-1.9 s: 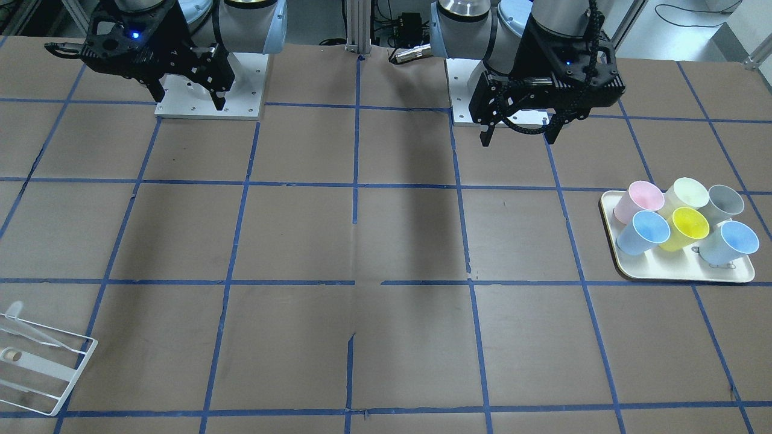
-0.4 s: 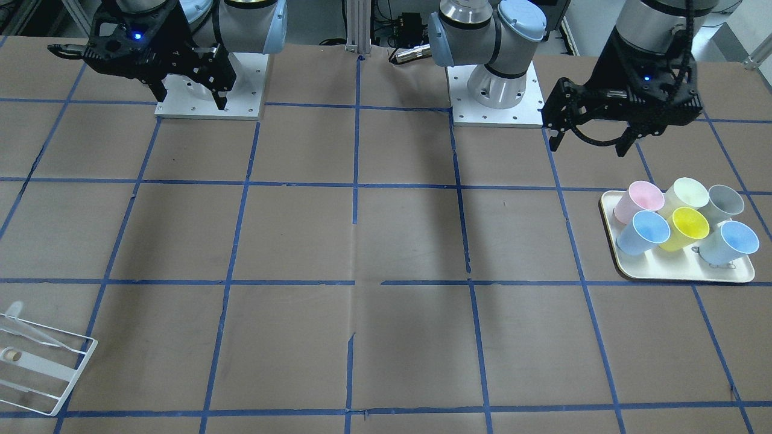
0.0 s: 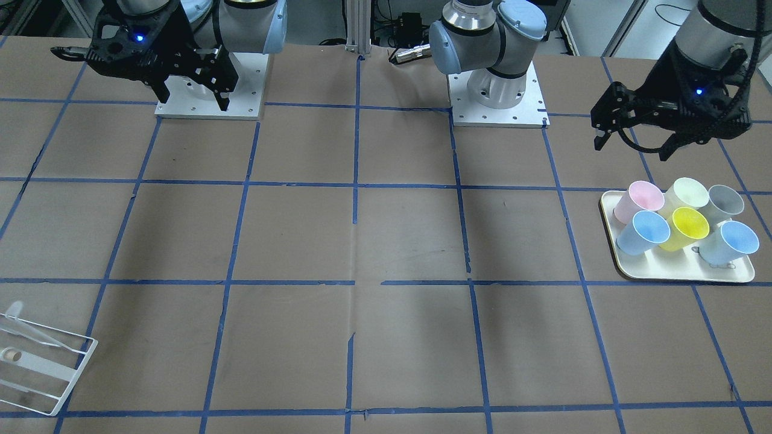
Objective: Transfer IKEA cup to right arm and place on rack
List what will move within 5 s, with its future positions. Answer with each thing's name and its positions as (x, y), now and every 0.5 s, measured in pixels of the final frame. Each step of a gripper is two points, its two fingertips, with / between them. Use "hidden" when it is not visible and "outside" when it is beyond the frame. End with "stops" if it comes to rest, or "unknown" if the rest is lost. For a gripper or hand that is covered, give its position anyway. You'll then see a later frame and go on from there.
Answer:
yellow plastic cup: (684, 228) (684, 228) (684, 228) (684, 228) (684, 228) (684, 228) (684, 229) (684, 231) (697, 225) (691, 207) (636, 173)
robot's left gripper: (658, 157)/(598, 148) (695, 173)/(643, 157) (726, 208)/(675, 186) (733, 232)/(692, 203) (724, 242)/(689, 212) (720, 254)/(685, 225) (706, 253)/(681, 232) (697, 247)/(691, 242) (716, 247)/(714, 246) (719, 223)/(718, 222) (657, 180)/(656, 179)
robot's right gripper: (222, 107)/(168, 101) (225, 108)/(172, 102) (274, 97)/(226, 105) (308, 75)/(267, 99) (320, 66)/(293, 104) (326, 53)/(312, 102) (327, 44)/(321, 97) (327, 43)/(322, 96) (324, 30)/(325, 88) (321, 28)/(328, 86) (321, 47)/(329, 98)

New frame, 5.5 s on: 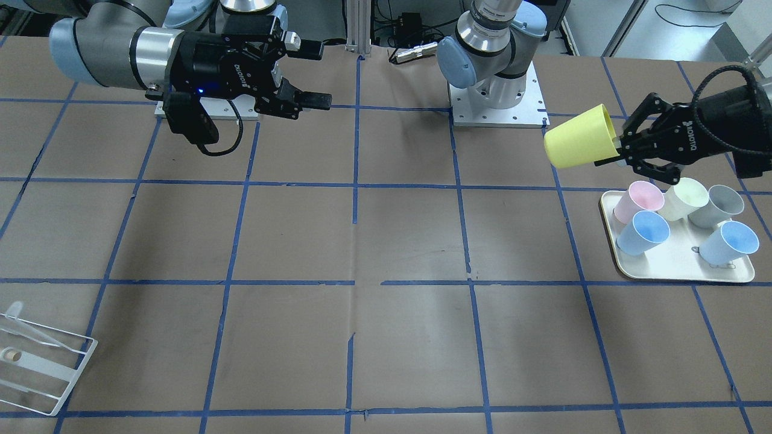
yellow plastic cup: (581, 137) (503, 131) (434, 125) (393, 119) (367, 113) (356, 109) (347, 105) (347, 104) (346, 103) (340, 102) (319, 101)
robot's left gripper: (592, 160)/(591, 158) (517, 152)/(517, 150) (437, 149)/(437, 147) (392, 143)/(392, 142) (374, 140)/(374, 138) (363, 135)/(363, 133) (353, 129)/(353, 128) (353, 128)/(353, 127) (353, 134)/(353, 115) (369, 135)/(370, 76) (387, 109)/(387, 50)
robot's right gripper: (321, 54)/(329, 100) (321, 55)/(330, 99) (322, 68)/(331, 107) (322, 75)/(332, 110) (322, 75)/(333, 108) (319, 83)/(332, 114) (321, 91)/(333, 119) (326, 93)/(335, 115) (328, 93)/(336, 113) (323, 92)/(332, 111) (297, 91)/(311, 112)

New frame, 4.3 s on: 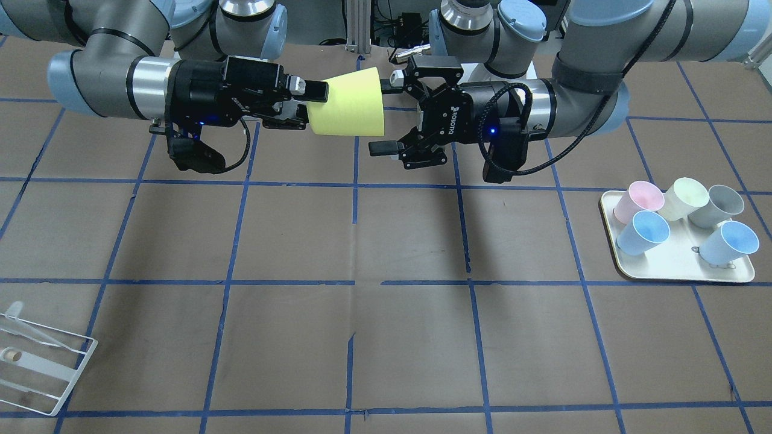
yellow plastic cup: (346, 102) (325, 102) (302, 121) (274, 156) (219, 170) (163, 185) (104, 208) (72, 234) (40, 260) (17, 282) (15, 291)
robot's left gripper: (365, 142)/(365, 90) (375, 113)/(376, 54) (412, 97)/(410, 39) (444, 100)/(425, 51) (474, 107)/(435, 73) (492, 111)/(440, 88) (528, 142)/(469, 126) (557, 166)/(493, 155) (579, 167)/(517, 165) (576, 156)/(519, 161) (560, 155)/(502, 158)
robot's right gripper: (326, 92)/(335, 112) (309, 89)/(321, 109) (269, 107)/(286, 125) (262, 145)/(260, 156) (227, 165)/(209, 167) (174, 172)/(139, 175) (111, 201)/(66, 206) (64, 232)/(14, 239) (40, 256)/outside (28, 266)/outside (21, 277)/outside

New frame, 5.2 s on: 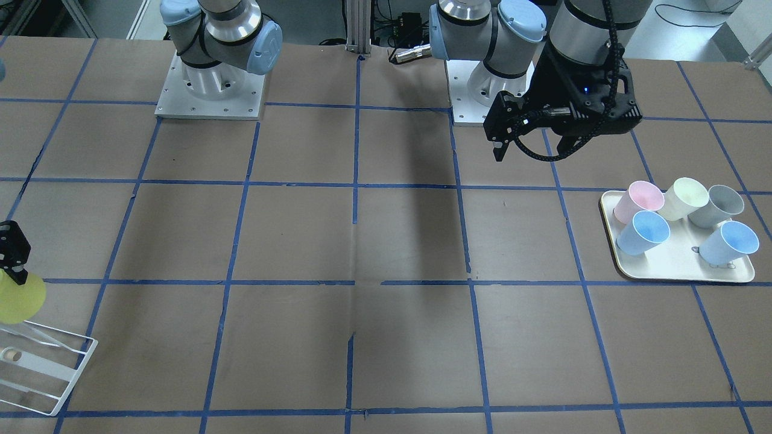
yellow plastic cup: (14, 295) (18, 300) (22, 305) (26, 311) (28, 319) (31, 321) stops
robot's right gripper: (21, 279)/outside (24, 289)/outside (29, 293)/outside (37, 298)/outside (41, 300)/outside (45, 297)/outside (50, 262)/outside (119, 196)/(58, 199) (222, 139)/(164, 142) (237, 104)/(181, 106) (215, 105)/(159, 104)

